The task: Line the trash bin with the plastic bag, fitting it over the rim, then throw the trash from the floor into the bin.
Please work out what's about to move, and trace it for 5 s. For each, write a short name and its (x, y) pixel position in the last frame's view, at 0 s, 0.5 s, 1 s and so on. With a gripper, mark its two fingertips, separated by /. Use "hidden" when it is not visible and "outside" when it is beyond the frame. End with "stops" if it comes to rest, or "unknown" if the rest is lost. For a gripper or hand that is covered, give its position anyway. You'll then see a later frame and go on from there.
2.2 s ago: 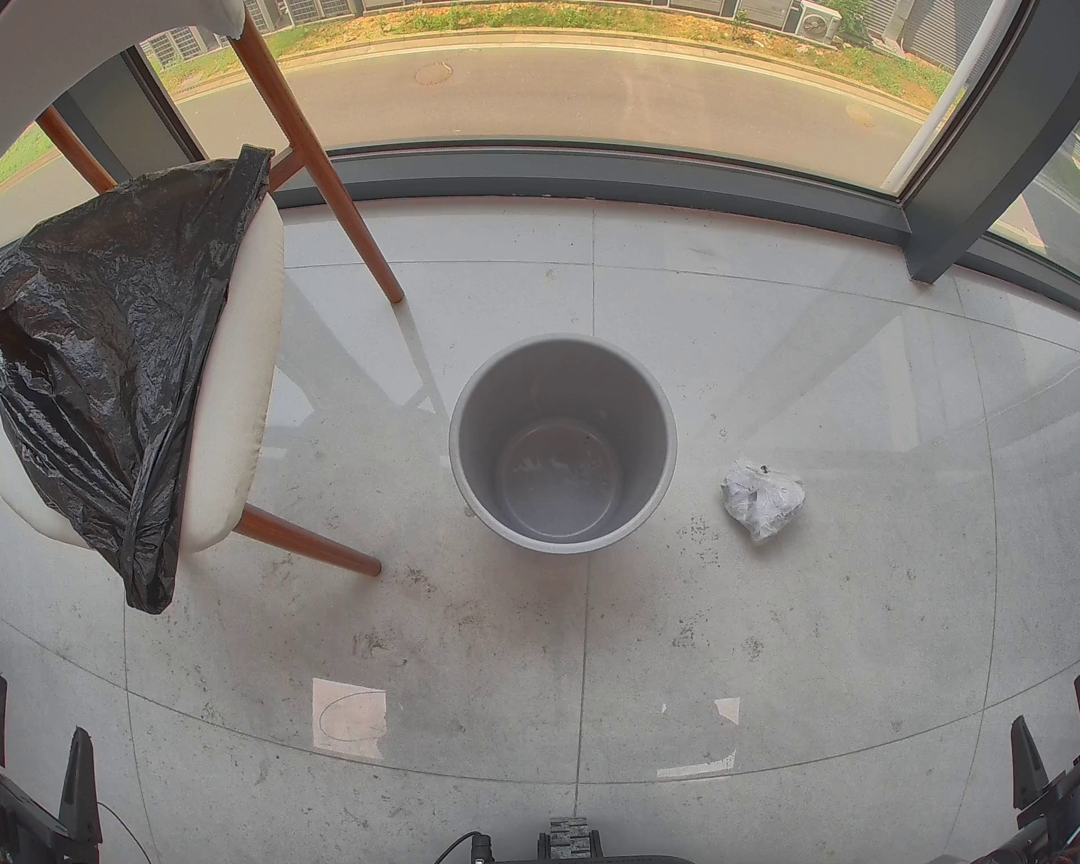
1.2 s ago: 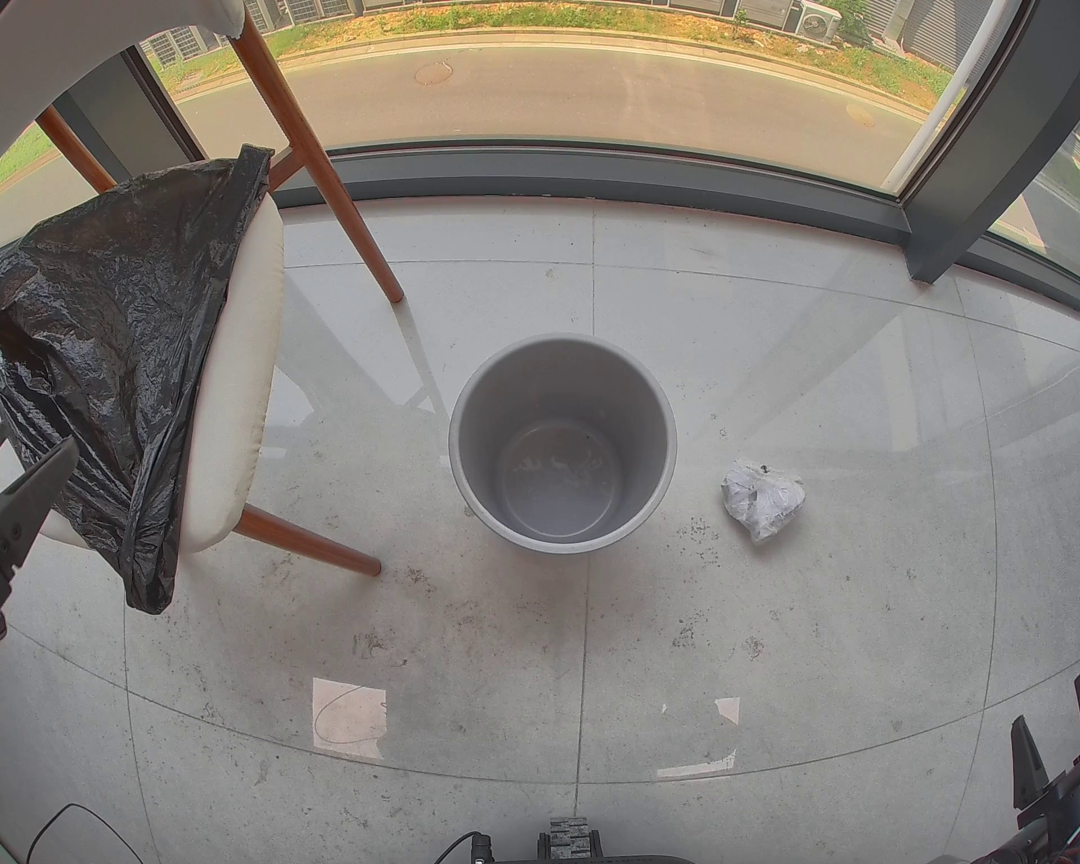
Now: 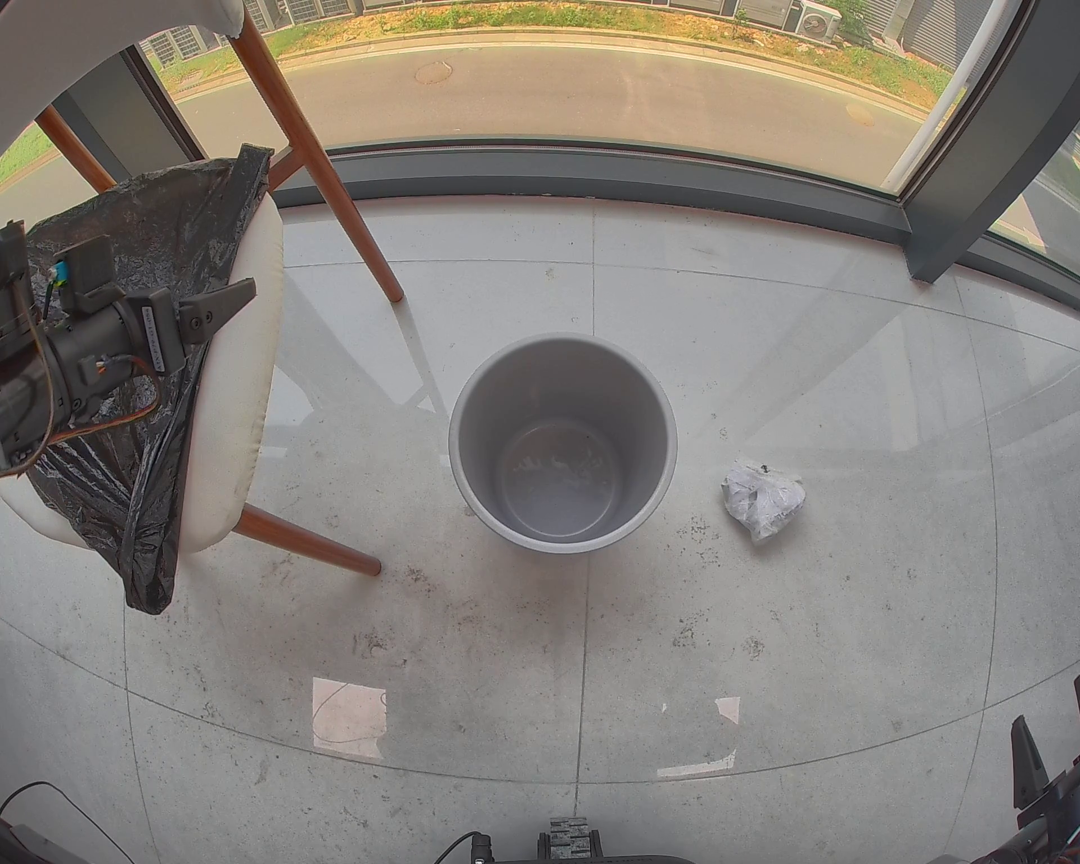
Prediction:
black plastic bag: (121, 351) (119, 352) (113, 356) (111, 357) (116, 357) (126, 362) (149, 375) (172, 388) (318, 403) (464, 419) (478, 425)
robot's left gripper: (171, 292)/(250, 287) (192, 309)/(271, 304) (185, 351)/(261, 348) (171, 344)/(226, 339) (177, 334)/(209, 331) (179, 320)/(182, 319) (193, 340)/(195, 338) (203, 272)/(202, 268) (317, 259)/(312, 250) (495, 346)/(492, 340) (501, 360)/(499, 356)

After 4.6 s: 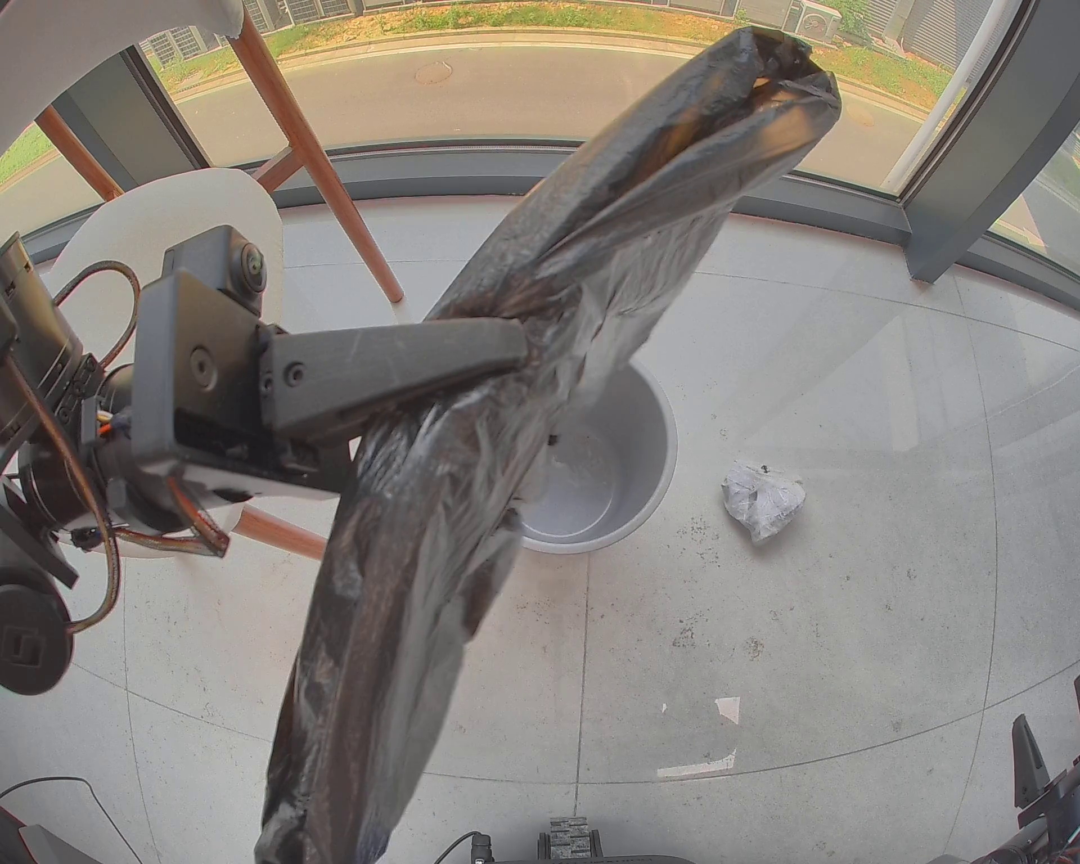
black plastic bag: (493, 422) (474, 426) (456, 429) (470, 425) (514, 453) (558, 480) (575, 497) (581, 503) (582, 510) stops
robot's left gripper: (516, 338)/(514, 332) (484, 361)/(482, 357) (445, 355)/(443, 351) (469, 328)/(467, 326) (556, 414)/(556, 412) (578, 454)/(579, 453) (597, 490)/(600, 489) (622, 494)/(625, 493) (630, 500)/(634, 499) (628, 508)/(632, 508) (629, 510)/(633, 510)
robot's right gripper: (1020, 717)/(1076, 683) (1020, 717)/(1076, 683) (1020, 717)/(1076, 683) (1021, 717)/(1077, 682) (1020, 717)/(1076, 683) (1027, 711)/outside (1070, 588)/outside (867, 411)/(918, 457) (659, 386)/(738, 436) (662, 400)/(738, 448) (643, 422)/(665, 433)

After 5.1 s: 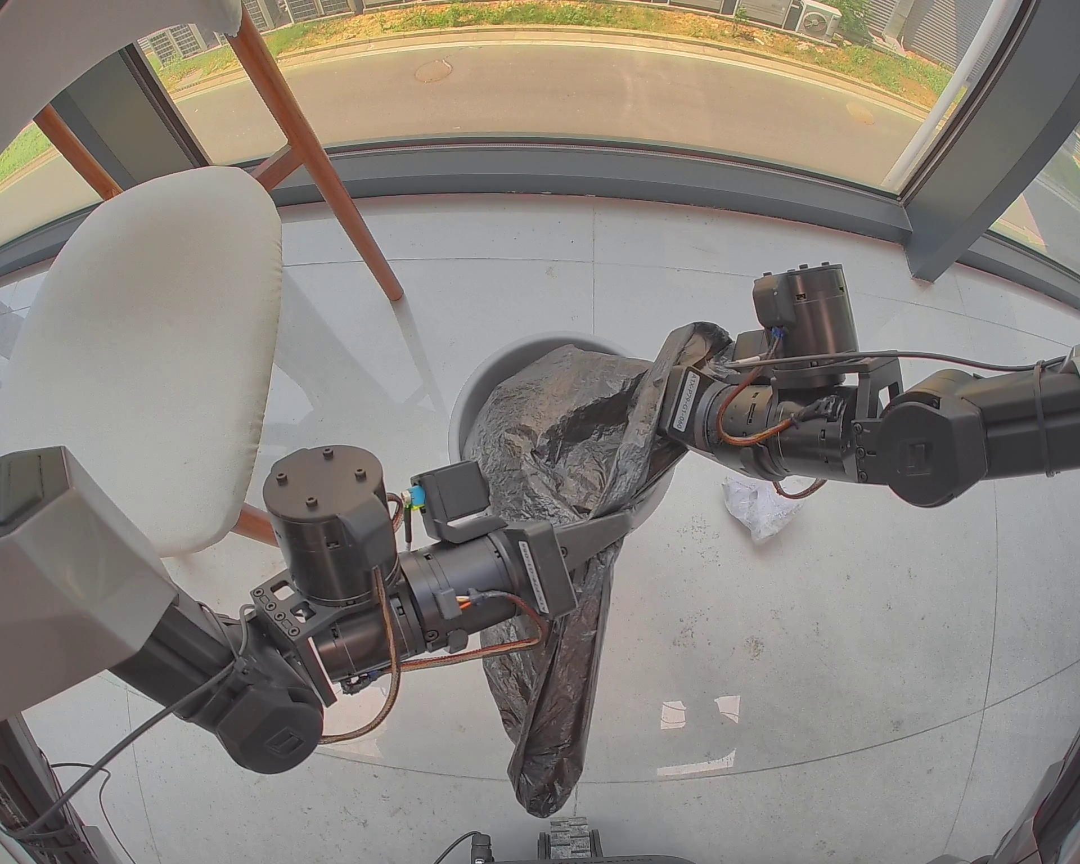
black plastic bag: (577, 510) (566, 497) (574, 479) (575, 477) (578, 474) (584, 473) (590, 475) (607, 458) (591, 422) stops
robot's left gripper: (620, 518)/(624, 518) (586, 508)/(593, 507) (554, 512)/(624, 500) (568, 561)/(639, 563) (580, 535)/(650, 533) (613, 529)/(680, 529) (649, 545)/(652, 545) (591, 435)/(594, 434) (520, 330)/(522, 328) (540, 310)/(541, 308) (527, 327)/(529, 325)
robot's right gripper: (651, 419)/(656, 422) (646, 395)/(650, 395) (632, 403)/(635, 403) (635, 397)/(639, 398) (633, 390)/(638, 390) (637, 386)/(641, 386) (644, 390)/(648, 390) (688, 373)/(692, 373) (678, 316)/(682, 316) (678, 342)/(728, 322) (675, 424)/(731, 389)

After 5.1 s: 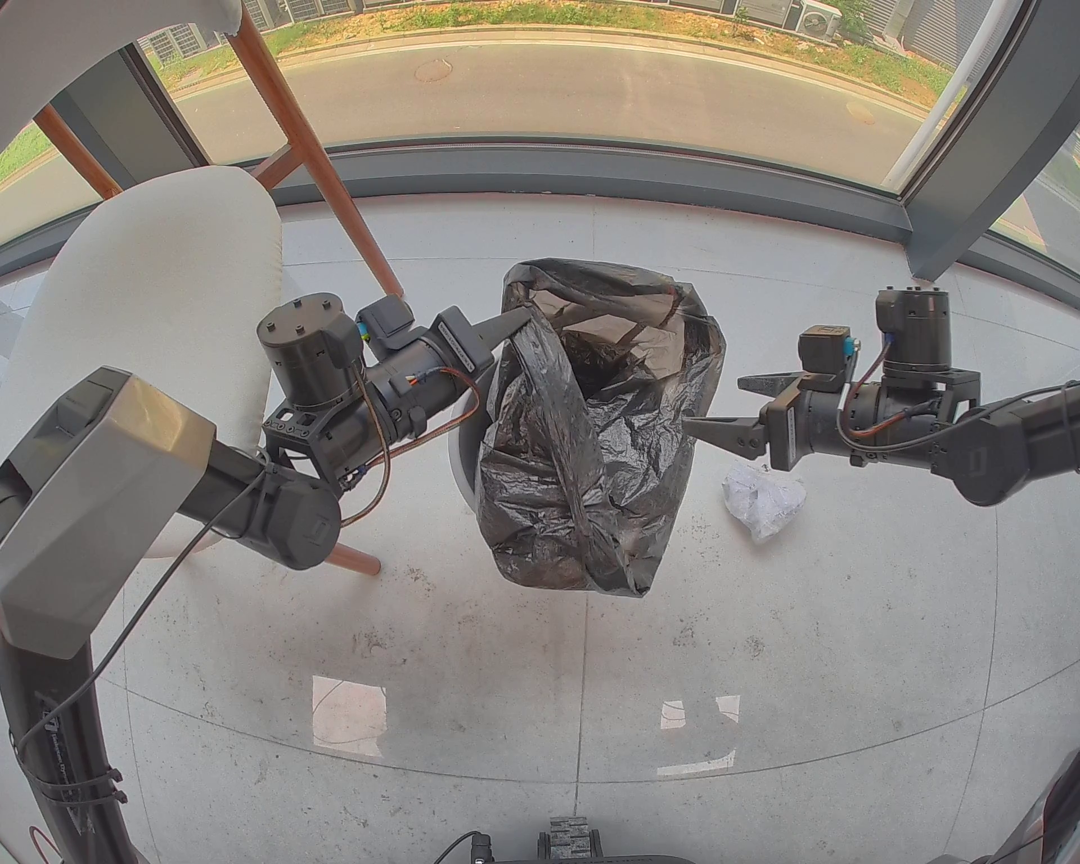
black plastic bag: (594, 422) (579, 422) (574, 424) (574, 424) (573, 424) (569, 428) (566, 431) (551, 430) (532, 427) stops
white chair with wooden legs: (155, 300) (148, 304) (136, 311) stops
robot's left gripper: (520, 316)/(522, 314) (470, 331)/(472, 330) (426, 360)/(476, 323) (489, 431)/(549, 398) (501, 410)/(560, 377) (519, 415)/(575, 383) (529, 411)/(531, 409) (459, 413)/(461, 412) (463, 413)/(466, 412) (471, 415)/(474, 413) (473, 417)/(476, 416)
robot's right gripper: (686, 425)/(740, 388) (766, 410)/(818, 374) (784, 416)/(835, 379) (786, 425)/(837, 387) (786, 425)/(838, 387) (790, 438)/(842, 398) (792, 438)/(844, 397) (794, 437)/(846, 396) (729, 449)/(787, 422) (603, 430)/(673, 427) (573, 417)/(639, 416)

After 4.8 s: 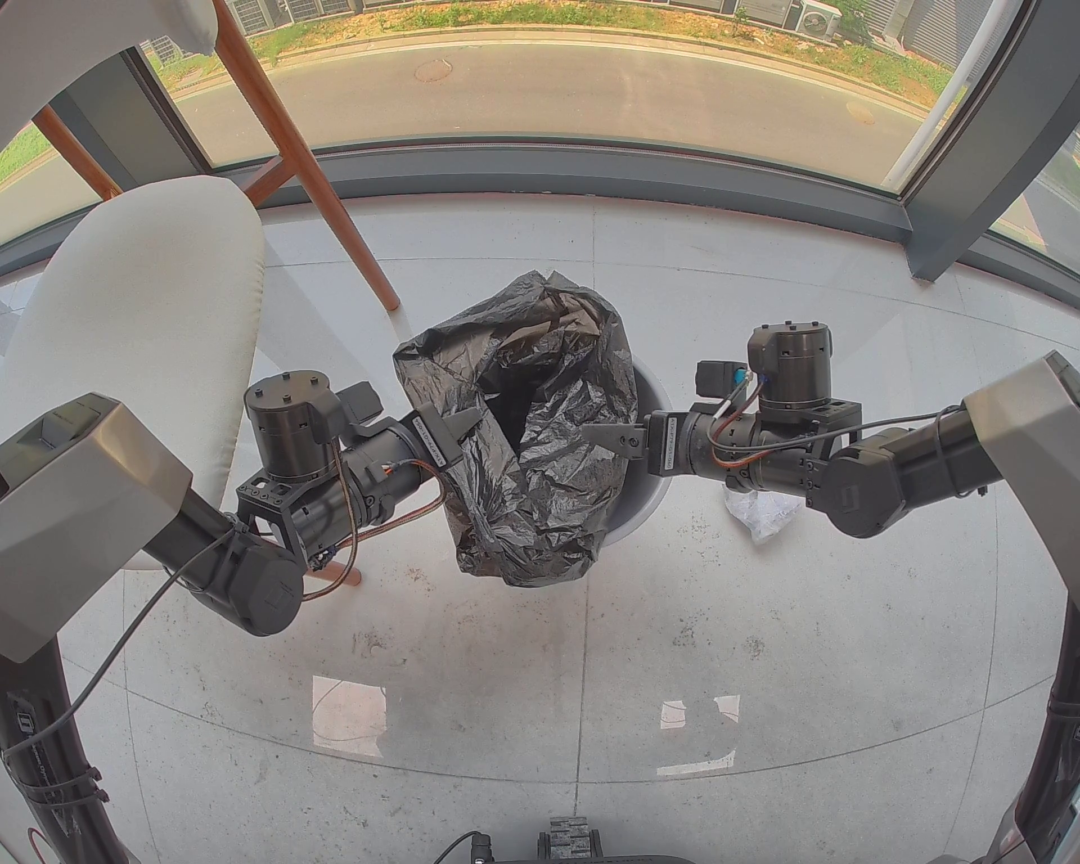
black plastic bag: (523, 427) (526, 429) (553, 421) (563, 424) (557, 436) (560, 439) (566, 437) (590, 430) (586, 441) (576, 461) (576, 463)
gray round trash bin: (562, 445) (562, 445) (565, 438) (565, 437) (562, 442) (562, 442) (568, 441) (589, 436) (589, 446) (579, 461) (578, 464)
robot's left gripper: (473, 416)/(475, 415) (479, 420)/(481, 419) (480, 424)/(482, 423) (484, 458)/(486, 458) (473, 471)/(483, 468) (424, 514)/(492, 506) (443, 465)/(509, 442) (497, 435)/(501, 432) (487, 476)/(490, 475) (454, 514)/(458, 514) (437, 558)/(441, 557)
robot's right gripper: (584, 432)/(652, 430) (591, 411)/(602, 411) (675, 373)/(678, 373) (706, 395)/(716, 394) (683, 416)/(747, 407) (733, 465)/(797, 451) (755, 478)/(818, 463) (757, 479)/(820, 464) (755, 483)/(818, 467) (755, 491)/(818, 474) (757, 498)/(821, 480)

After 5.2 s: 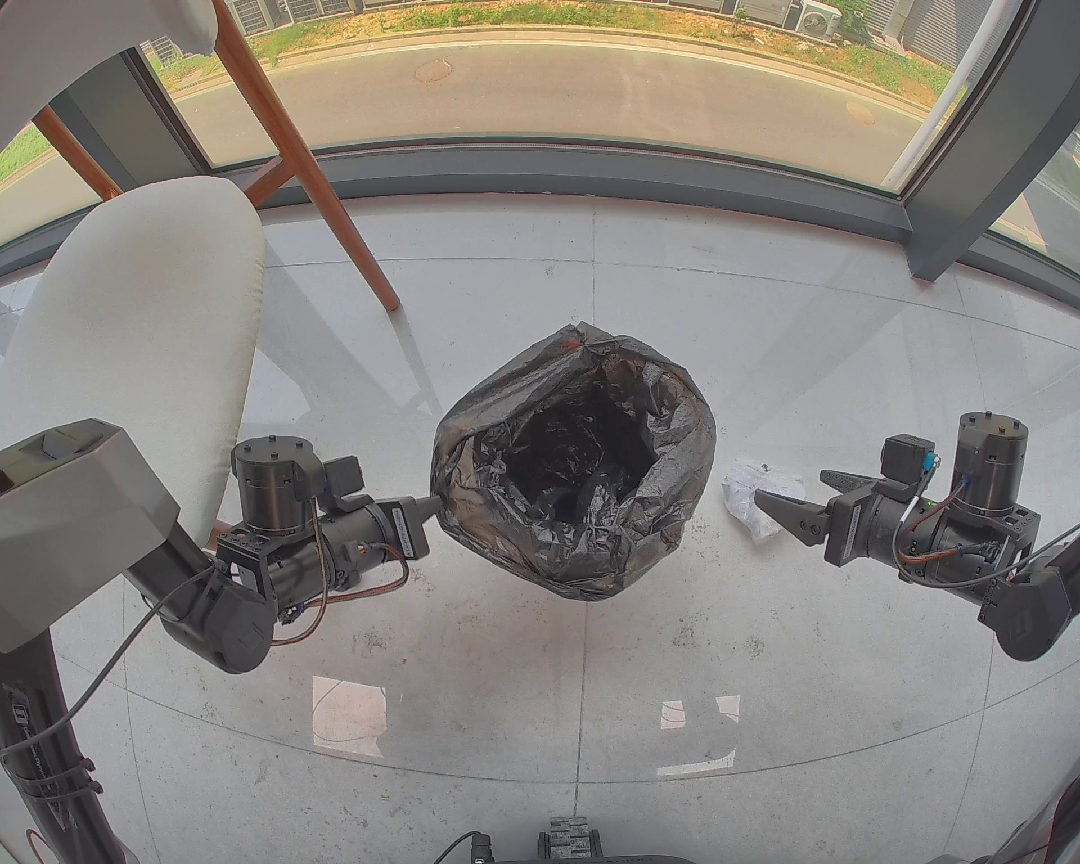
crumpled white paper: (763, 501) (763, 501) (763, 501) (763, 501) (763, 501) (763, 501) (763, 501) (764, 499) (768, 489) (751, 462) (721, 426)
robot's left gripper: (433, 503)/(437, 502) (393, 489)/(461, 476) (387, 443)/(448, 414) (387, 455)/(444, 420) (404, 424)/(463, 387) (430, 428)/(504, 393) (395, 433)/(478, 422) (381, 397)/(466, 387) (364, 389)/(448, 376) (346, 381)/(431, 370) (330, 373)/(415, 370)
robot's right gripper: (758, 497)/(822, 479) (759, 497)/(822, 480) (758, 500)/(821, 482) (757, 503)/(820, 485) (804, 474)/(864, 466) (852, 464)/(906, 466) (807, 494)/(857, 494) (760, 487)/(806, 497) (759, 480)/(769, 483) (794, 423)/(805, 428) (800, 316)/(812, 324)

